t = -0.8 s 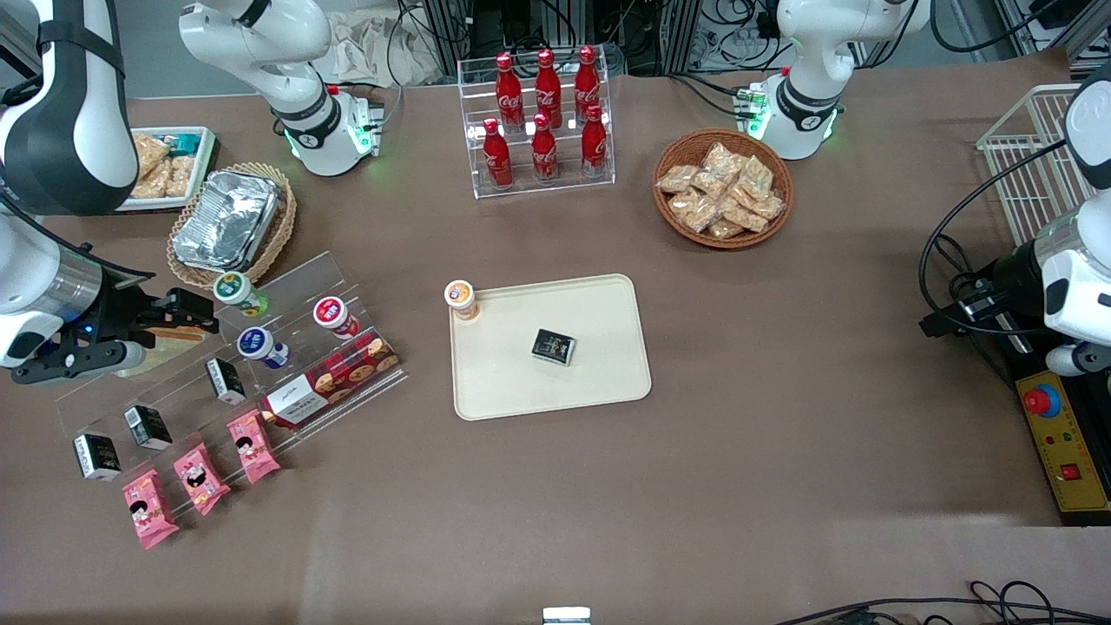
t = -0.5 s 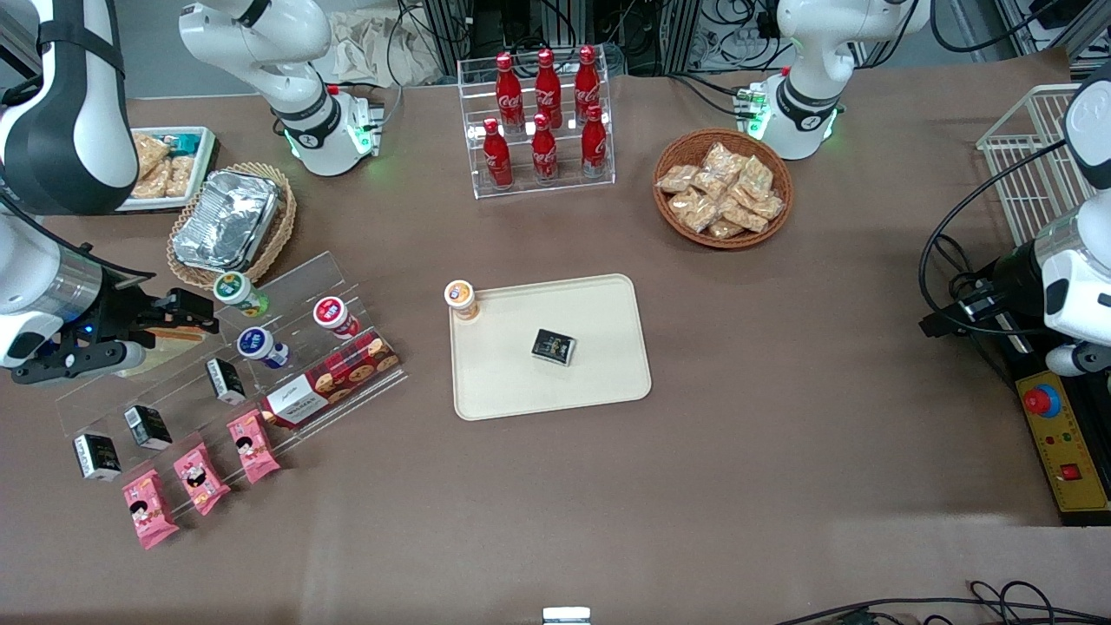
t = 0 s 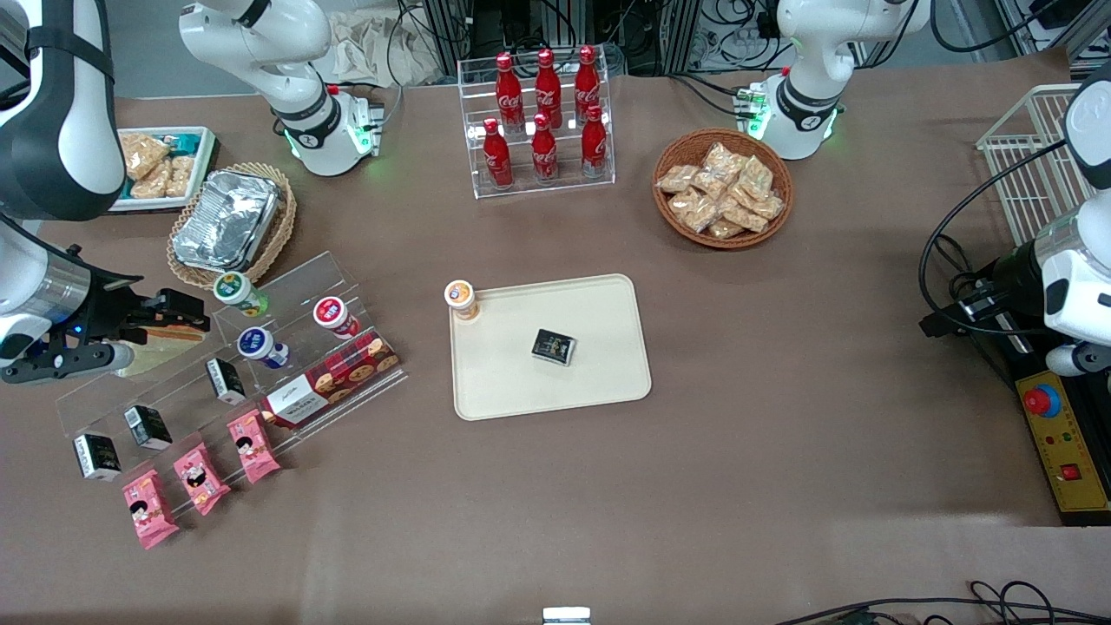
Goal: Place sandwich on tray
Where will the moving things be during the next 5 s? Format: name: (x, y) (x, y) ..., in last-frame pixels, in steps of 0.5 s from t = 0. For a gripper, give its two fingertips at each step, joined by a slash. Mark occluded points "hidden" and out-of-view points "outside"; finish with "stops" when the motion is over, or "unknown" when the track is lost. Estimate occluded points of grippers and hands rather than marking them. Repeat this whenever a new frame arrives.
wrapped triangular sandwich: (156, 340) (156, 340) (156, 340) (156, 340) (156, 340) (156, 340) (153, 341) (144, 343) (135, 346) (113, 345) (178, 351)
gripper: (149, 337)/(206, 326) (119, 319)/(174, 312) (92, 308)/(145, 305) (77, 298)/(125, 304) (89, 299)/(124, 324) (111, 298)/(134, 335) (130, 303)/(150, 338) (136, 315)/(155, 348) (141, 331)/(149, 345) (100, 330)/(111, 341) (161, 330)/(180, 336)

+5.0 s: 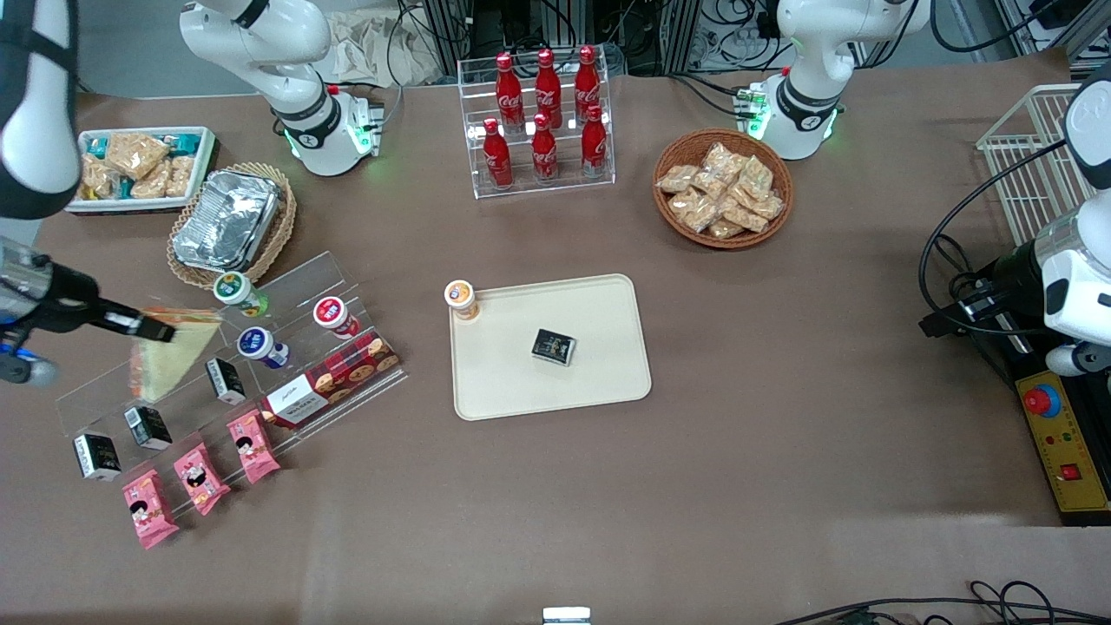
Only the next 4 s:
wrapped triangular sandwich: (170, 349) (251, 369) (389, 372) (530, 375) (536, 373) (542, 371) stops
gripper: (153, 329)/(171, 336) (226, 351)/(248, 341) (382, 360)/(398, 342) (491, 366)/(498, 347) (523, 370)/(523, 353) (528, 373)/(528, 356) (531, 381)/(535, 343) (471, 391)/(491, 343) (325, 378)/(369, 334)

